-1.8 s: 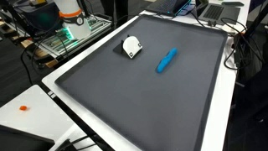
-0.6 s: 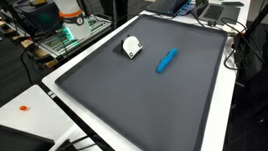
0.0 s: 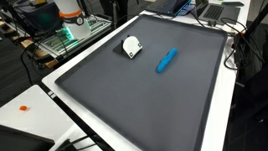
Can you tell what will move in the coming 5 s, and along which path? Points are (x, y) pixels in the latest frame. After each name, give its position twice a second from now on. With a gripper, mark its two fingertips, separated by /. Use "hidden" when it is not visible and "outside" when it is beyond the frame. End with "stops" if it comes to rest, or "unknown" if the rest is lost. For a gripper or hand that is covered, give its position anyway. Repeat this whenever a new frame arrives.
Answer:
gripper: (119, 10)/(136, 4) (121, 21)/(138, 18) (122, 29)/(138, 28) (124, 35)/(139, 34) (125, 38)/(141, 38) (126, 40)/(142, 40) (128, 41)/(143, 41) (129, 42)/(144, 43) (132, 44)/(142, 45) (137, 45)/(139, 45) (138, 45)/(139, 45)

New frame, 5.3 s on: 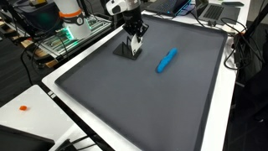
white dough scraper: (137, 44) (146, 30) (155, 16) (166, 13) (173, 17) (174, 19) (174, 20) (174, 28) (176, 35) (178, 41) (178, 43)
gripper: (138, 41)/(139, 41) (141, 25)/(142, 25) (151, 13)/(151, 13) (163, 13)/(164, 13) (170, 19)/(171, 18) (172, 20)/(172, 19) (171, 21)/(171, 20) (170, 28)/(171, 28) (173, 36)/(173, 35) (175, 41)/(175, 41) (176, 45)/(176, 44)

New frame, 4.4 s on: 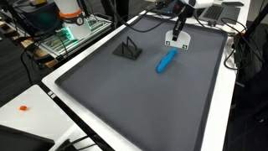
white dough scraper: (178, 40) (178, 42) (179, 44) (179, 46) (178, 48) (177, 48) (175, 47) (174, 45) (175, 43) (176, 42) (174, 45)
gripper: (174, 40)/(174, 40) (176, 44)/(176, 44) (176, 46)/(176, 45) (176, 47)/(176, 46) (175, 48)/(175, 48) (174, 48)/(174, 48) (171, 47)/(171, 47) (171, 44)/(171, 44) (172, 42)/(172, 42) (174, 41)/(174, 40) (171, 45)/(171, 45)

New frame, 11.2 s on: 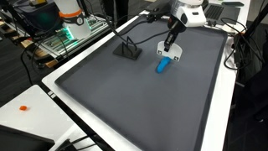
gripper: (166, 51)/(166, 51) (166, 53)/(166, 52) (165, 54)/(165, 54) (165, 54)/(165, 54) (164, 53)/(165, 53) (163, 52)/(163, 51) (164, 49)/(164, 49) (166, 46)/(167, 46) (164, 50)/(165, 50) (164, 55)/(164, 54) (164, 57)/(165, 57)

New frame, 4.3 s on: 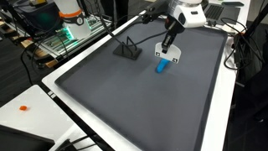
white dough scraper: (168, 53) (168, 55) (167, 57) (167, 59) (166, 59) (165, 58) (163, 55) (161, 49) (158, 39) (152, 33) (146, 35)
gripper: (164, 53)/(164, 52) (164, 57)/(165, 56) (164, 58)/(164, 58) (163, 59)/(163, 59) (163, 59)/(163, 59) (161, 58)/(162, 58) (159, 56)/(160, 55) (158, 49)/(158, 49) (155, 36)/(155, 36) (149, 31)/(150, 31) (143, 33)/(144, 33)

